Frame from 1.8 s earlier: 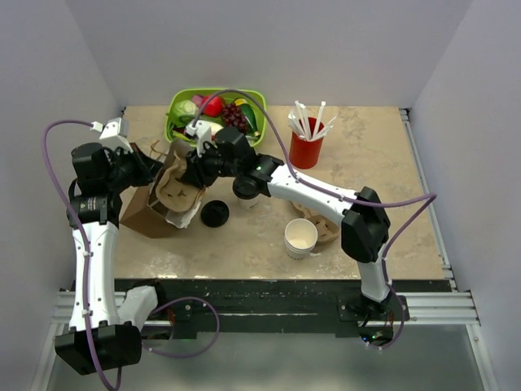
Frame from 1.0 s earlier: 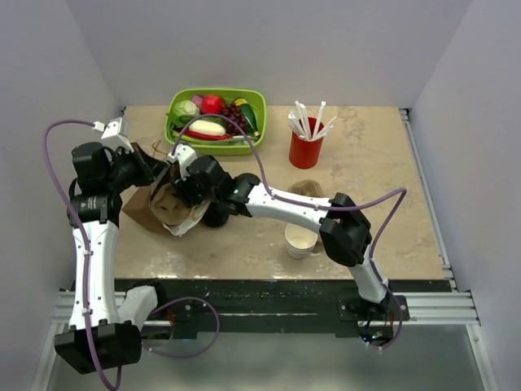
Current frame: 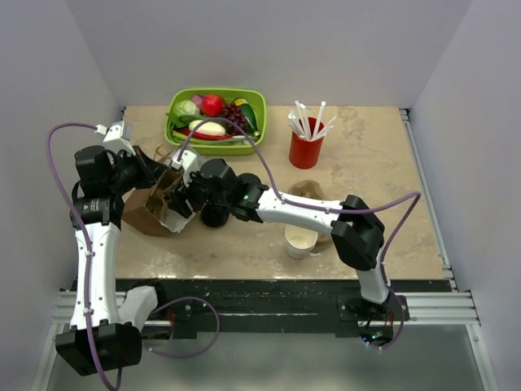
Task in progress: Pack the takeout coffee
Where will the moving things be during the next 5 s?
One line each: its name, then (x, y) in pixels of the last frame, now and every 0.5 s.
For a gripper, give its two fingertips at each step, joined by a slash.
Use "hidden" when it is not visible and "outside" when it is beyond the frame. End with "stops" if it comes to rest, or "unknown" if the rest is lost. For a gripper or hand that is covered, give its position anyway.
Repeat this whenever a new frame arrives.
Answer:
robot's left gripper: (166, 166)/(166, 166) (161, 162)/(161, 162) (160, 172)/(160, 172) (161, 174)/(161, 174) (165, 176)/(165, 176) (170, 179)/(170, 179) (175, 180)/(175, 180) (175, 183)/(175, 183) (173, 183)/(173, 183) (168, 182)/(168, 182) (166, 179)/(166, 179)
robot's right gripper: (169, 205)/(180, 190) (183, 209)/(196, 195) (177, 200)/(196, 185) (167, 189)/(184, 180) (167, 206)/(176, 202) (157, 204)/(171, 200) (164, 209)/(171, 208) (171, 210)/(172, 210) (167, 206)/(179, 204) (171, 193)/(188, 185) (191, 191)/(214, 176)

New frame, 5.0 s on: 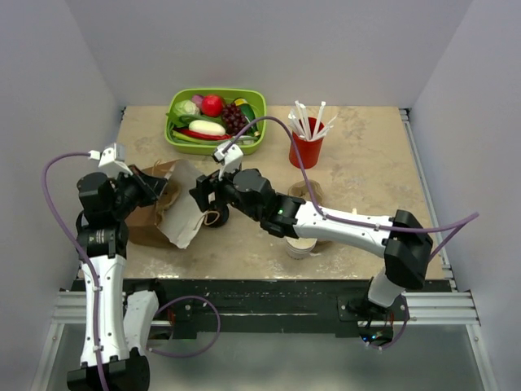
brown paper bag: (163, 204) (169, 191) (167, 193) (163, 200) (163, 200) (164, 204) (164, 216) (163, 222) (164, 215) (176, 191) (184, 183)
brown pulp cup carrier: (160, 202) (170, 190) (165, 192) (156, 198) (156, 198) (156, 198) hidden hidden hidden (181, 180) (183, 182)
black plastic lid: (215, 213) (215, 213) (215, 213) (215, 213) (215, 213) (215, 213) (215, 213) (215, 213) (215, 213) (221, 209) (230, 202)
robot's left gripper: (165, 179)/(165, 179) (146, 168)/(146, 168) (138, 163)/(138, 163) (130, 179)/(131, 178) (90, 158)/(120, 140) (85, 149)/(120, 133) (103, 138)/(139, 132) (90, 127)/(130, 126) (110, 125)/(148, 134) (83, 138)/(120, 125) (116, 170)/(145, 156)
robot's right gripper: (191, 191)/(214, 176) (191, 199)/(213, 186) (189, 179)/(189, 178) (189, 175)/(190, 174) (185, 177)/(186, 177) (186, 178)/(186, 177) (186, 189)/(186, 189) (183, 192)/(183, 191) (183, 186)/(183, 183) (190, 160)/(192, 158) (191, 152)/(192, 151)

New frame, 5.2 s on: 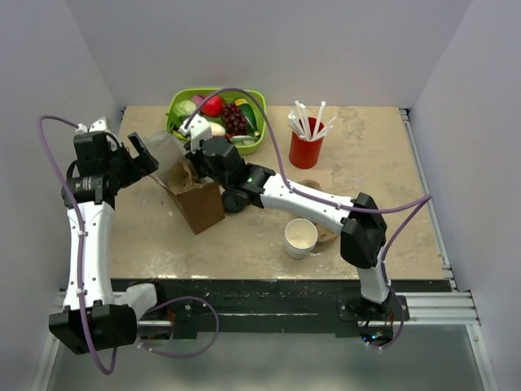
brown paper bag: (186, 183) (181, 179) (171, 176) (175, 178) (178, 178) (179, 181) (176, 185) (171, 186) (165, 184) stops
brown pulp cup carrier: (184, 182) (179, 181) (167, 179) (170, 181) (170, 182) (169, 185) hidden hidden (160, 185) stops
robot's left gripper: (130, 176)/(157, 162) (156, 174)/(156, 174) (149, 166)/(149, 166) (151, 166)/(151, 166) (160, 166)/(160, 166) (169, 170)/(169, 170) (176, 174)/(176, 174) (170, 175)/(170, 175) (158, 171)/(158, 171) (152, 169)/(152, 169) (153, 168)/(153, 168)
robot's right gripper: (190, 154)/(191, 153) (190, 157)/(200, 150) (183, 144)/(197, 131) (165, 177)/(166, 176) (171, 190)/(171, 189) (174, 202)/(175, 202) (166, 203)/(166, 202) (167, 200)/(174, 197) (173, 181)/(186, 175) (174, 168)/(200, 150) (207, 153)/(236, 139)

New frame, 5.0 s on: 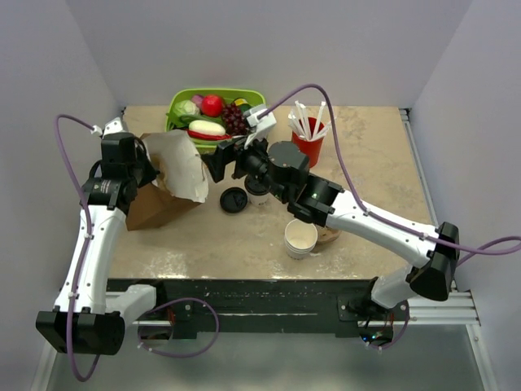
brown paper bag: (165, 182) (166, 187) (177, 183) (176, 190) (176, 192) (178, 191) (180, 191) (183, 191) (188, 189) (191, 183) (188, 185)
brown pulp cup carrier: (158, 183) (160, 184) (176, 185) (172, 190) (172, 191) (174, 191) (176, 190) (180, 190) (187, 188) (194, 185) (186, 186)
white coffee cup with black lid: (258, 187) (259, 187) (259, 187) (259, 187) (259, 187) (259, 187) (259, 187) (260, 186) (262, 185) (265, 194) (263, 216)
robot's left gripper: (153, 168)/(153, 168) (154, 174)/(154, 174) (155, 177)/(155, 177) (158, 180)/(158, 180) (168, 178)/(168, 178) stops
robot's right gripper: (203, 154)/(233, 139) (244, 156)/(274, 148) (248, 167)/(278, 156) (254, 174)/(283, 161) (243, 182)/(263, 171) (245, 180)/(255, 175) (243, 181)/(251, 177) (251, 176)/(252, 175) (256, 176)/(257, 175) (258, 169)/(258, 169) (262, 199)/(276, 184)

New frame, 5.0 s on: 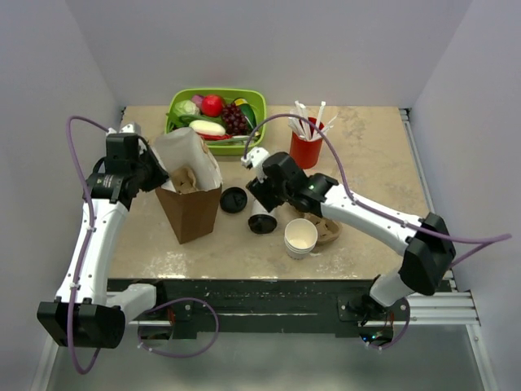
brown pulp cup carrier: (186, 186) (184, 188) (181, 189) (178, 192) stops
white coffee cup with black lid: (263, 216) (257, 216) (249, 213) (253, 190) (259, 188) (262, 182) (265, 174) hidden (269, 156) stops
black plastic lid: (234, 200) (231, 200) (223, 192) stops
robot's left gripper: (169, 175)/(169, 175) (165, 179)/(169, 177) (160, 181)/(170, 176) (151, 183)/(175, 172) (139, 183)/(166, 169) stops
robot's right gripper: (262, 199)/(276, 184) (262, 226)/(262, 207) (254, 210)/(254, 209) (257, 189)/(257, 189) (271, 186)/(272, 186) (276, 182)/(284, 185) (270, 172)/(280, 174) (253, 176)/(265, 173) (270, 151)/(285, 145) (275, 141)/(290, 137) (270, 142)/(283, 139)

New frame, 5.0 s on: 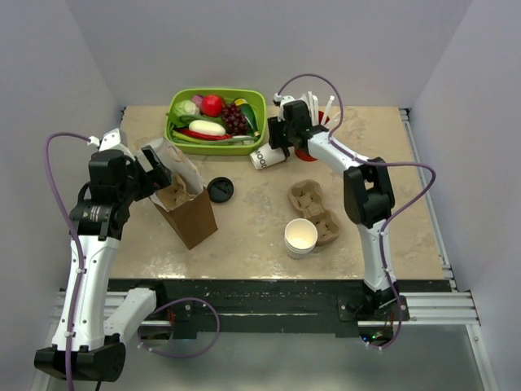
white coffee cup with black lid: (269, 155) (271, 165) (273, 164) (281, 162) (296, 157) (294, 161) stops
robot's left gripper: (141, 183)/(169, 171) (140, 185)/(168, 172) (139, 185)/(168, 172) (137, 185)/(166, 172) (133, 186)/(163, 173) stops
robot's right gripper: (270, 143)/(282, 140) (278, 148)/(278, 148) (280, 140)/(280, 140) (285, 138)/(285, 137) (284, 143)/(284, 143) (281, 149)/(281, 148) (276, 154)/(277, 146) (250, 126)/(276, 109) (279, 156)/(292, 139) (286, 156)/(291, 150) (288, 161)/(292, 156)

